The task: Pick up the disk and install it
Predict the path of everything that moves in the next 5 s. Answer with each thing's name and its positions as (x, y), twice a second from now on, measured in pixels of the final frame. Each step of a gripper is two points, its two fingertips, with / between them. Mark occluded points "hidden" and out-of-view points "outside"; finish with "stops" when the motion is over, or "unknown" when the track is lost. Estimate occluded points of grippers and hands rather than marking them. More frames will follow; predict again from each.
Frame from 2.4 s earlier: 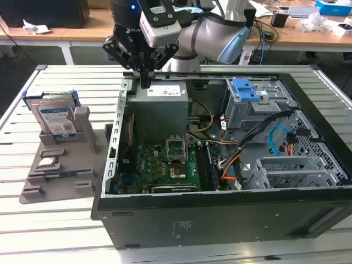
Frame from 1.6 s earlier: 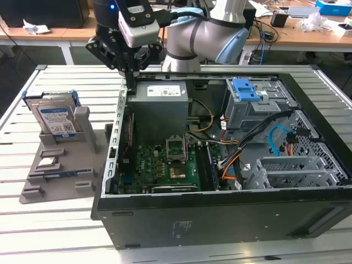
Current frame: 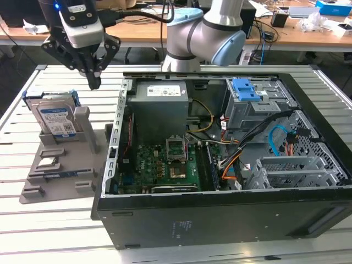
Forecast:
gripper: (99, 87)/(98, 87) (82, 87)/(81, 87) (69, 88)/(69, 88) (57, 89)/(56, 89) (48, 91)/(48, 91) (40, 92)/(40, 92) (28, 94)/(28, 94) (25, 95)/(25, 95) stops

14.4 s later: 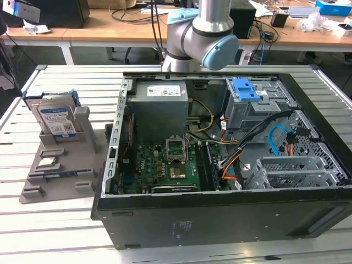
gripper: (17, 97)/(17, 97) (17, 97)/(17, 97) (17, 97)/(17, 97) (18, 97)/(17, 97) (18, 96)/(18, 97) (18, 96)/(18, 96) (19, 96)/(18, 96) (19, 96)/(18, 96) (20, 94)/(17, 98) (23, 88)/(13, 103) (30, 87)/(21, 101)

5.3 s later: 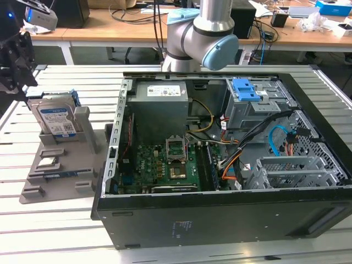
gripper: (34, 88)/(25, 102) (41, 89)/(34, 102) (46, 92)/(40, 105) (48, 97)/(43, 109) (50, 100)/(46, 113) (52, 103)/(48, 116) (53, 104)/(49, 117) (53, 105)/(49, 117) (53, 107)/(50, 116) stops

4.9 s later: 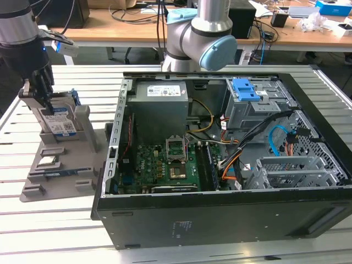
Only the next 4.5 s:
hard disk in blue caddy: (57, 116) (57, 115) (56, 114) (55, 111) (54, 109) (53, 106) (52, 103) (51, 100) (49, 96) (48, 92)
gripper: (52, 108)/(50, 115) (52, 107)/(50, 115) (52, 106)/(49, 113) (51, 103)/(48, 110) (50, 100)/(47, 108) (48, 97)/(46, 105) (47, 94)/(44, 101) (46, 90)/(43, 98) (44, 85)/(41, 93) (42, 81)/(39, 89)

